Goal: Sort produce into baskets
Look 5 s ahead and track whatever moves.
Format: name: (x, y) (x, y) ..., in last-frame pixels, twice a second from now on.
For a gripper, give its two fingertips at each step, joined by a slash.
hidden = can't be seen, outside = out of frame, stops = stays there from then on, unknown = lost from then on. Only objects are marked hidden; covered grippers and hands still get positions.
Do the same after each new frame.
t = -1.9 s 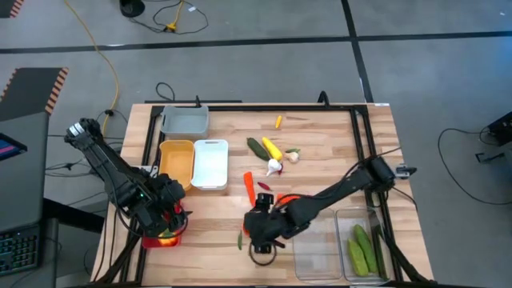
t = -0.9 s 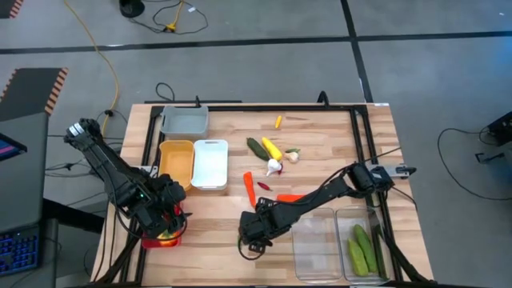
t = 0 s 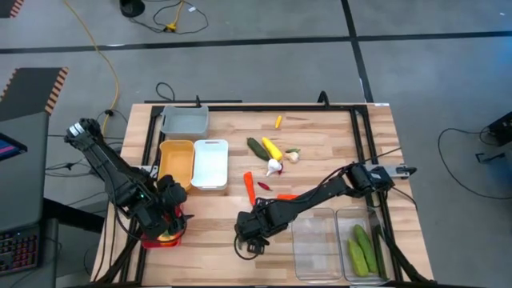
orange bell pepper: hidden hidden (228, 225) (226, 227) (226, 227) (226, 227) (226, 227) (205, 229) (183, 230) (165, 230) (163, 227)
robot's left gripper: (189, 195)/(195, 215) (204, 196)/(204, 220) (220, 206)/(219, 229) (228, 212)/(226, 234) (228, 216)/(226, 232) (228, 216)/(226, 232) (228, 216)/(226, 232) (219, 214)/(217, 231) (181, 220)/(180, 236) (158, 219)/(160, 235) (156, 217)/(157, 233)
robot's right gripper: (251, 238)/(255, 219) (236, 233)/(237, 213) (226, 233)/(227, 212) (225, 237)/(226, 217) (224, 238)/(226, 217) (224, 238)/(225, 216) (224, 239)/(225, 215) (237, 224)/(238, 200) (252, 203)/(254, 179) stops

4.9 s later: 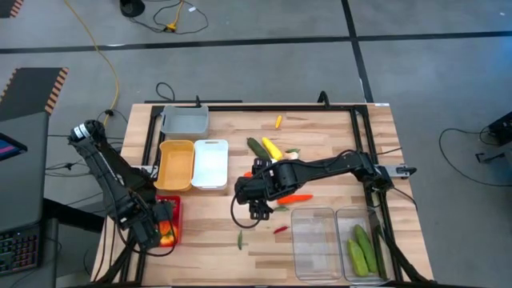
orange bell pepper: (163, 227) (163, 224) (167, 220) (170, 216) stops
robot's left gripper: (156, 217)/(157, 233) (154, 213)/(157, 231) (149, 209)/(152, 229) (145, 209)/(148, 228) (161, 206)/(163, 227) (180, 197)/(183, 218) (184, 194)/(187, 215) stops
robot's right gripper: (252, 201)/(254, 177) (252, 201)/(254, 177) (252, 201)/(254, 177) (252, 201)/(254, 177) (258, 201)/(259, 177) (271, 193)/(272, 168) (284, 177)/(290, 154) (277, 195)/(282, 176) (280, 201)/(284, 184) (287, 200)/(292, 185) (288, 198)/(292, 185)

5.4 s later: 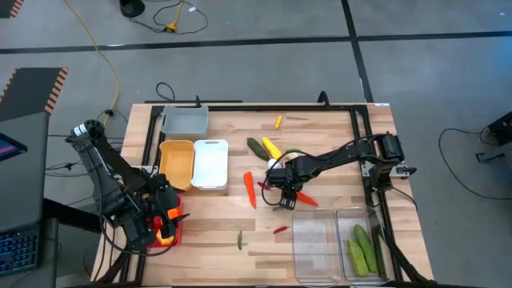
carrot: (302, 197) (302, 197) (294, 194) (293, 215) (309, 243) (316, 245) hidden (318, 238) stops
robot's left gripper: (185, 192)/(190, 213) (185, 192)/(190, 213) (186, 192)/(190, 213) (189, 192)/(193, 214) (193, 190)/(197, 212) (200, 187)/(205, 208) (218, 191)/(220, 212) (242, 191)/(238, 210) (252, 189)/(246, 204) (255, 184)/(249, 198) (258, 185)/(251, 198)
robot's right gripper: (288, 196)/(291, 187) (288, 195)/(291, 186) (279, 193)/(281, 183) (274, 217)/(275, 206) (291, 243)/(293, 231) (298, 247)/(300, 234) stops

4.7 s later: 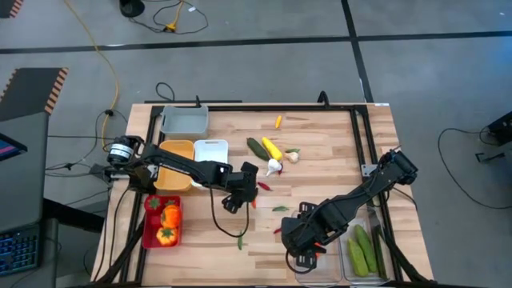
carrot: (250, 189) (250, 189) (250, 189) (252, 187) (265, 195) (291, 216) (301, 232) (311, 238) (311, 257) (310, 262) (310, 263)
robot's left gripper: (256, 184)/(249, 198) (256, 187)/(249, 199) (254, 190)/(250, 198) (254, 192)/(253, 195) (268, 196)/(266, 200) (299, 216)/(297, 221) (307, 234)/(306, 239) (320, 240)/(319, 244) (322, 236)/(318, 247) (312, 216)/(308, 230) (266, 206)/(261, 220)
robot's right gripper: (299, 249)/(300, 231) (297, 250)/(298, 232) (297, 250)/(298, 232) (300, 247)/(301, 230) (308, 213)/(311, 196) (307, 175)/(312, 159) (303, 153)/(310, 138) (299, 137)/(306, 123) (293, 137)/(299, 124) (298, 135)/(304, 121) (302, 130)/(308, 116)

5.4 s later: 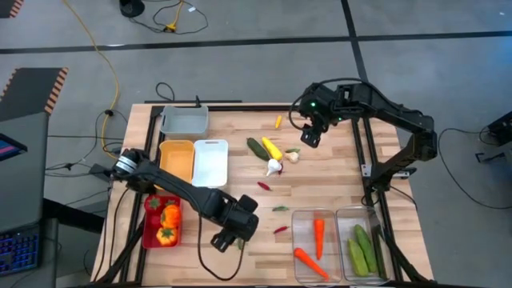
robot's left gripper: (247, 224)/(239, 236) (246, 231)/(237, 241) (245, 235)/(238, 243) (243, 237)/(240, 241) (247, 228)/(246, 228) (246, 224)/(246, 225) (246, 225)/(243, 232) (247, 229)/(244, 237) (246, 229)/(245, 232) (244, 220)/(244, 221) (223, 178)/(223, 180)
robot's right gripper: (302, 130)/(308, 116) (301, 132)/(308, 119) (300, 137)/(306, 123) (299, 136)/(304, 122) (295, 142)/(299, 128) (307, 150)/(310, 137) (311, 156)/(314, 143) stops

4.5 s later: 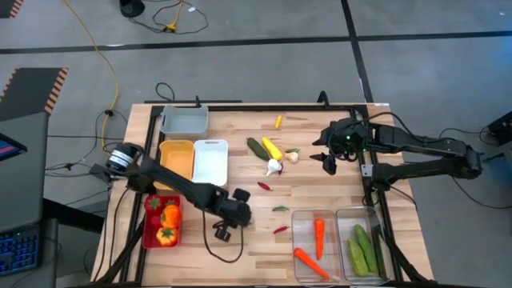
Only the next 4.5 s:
robot's left gripper: (244, 220)/(244, 221) (223, 178)/(223, 180) (215, 164)/(215, 168) (236, 165)/(236, 176) (265, 177)/(264, 186) (265, 183)/(264, 191) (265, 183)/(265, 191) (266, 185)/(265, 188) (255, 179)/(254, 181) (218, 170)/(218, 173)

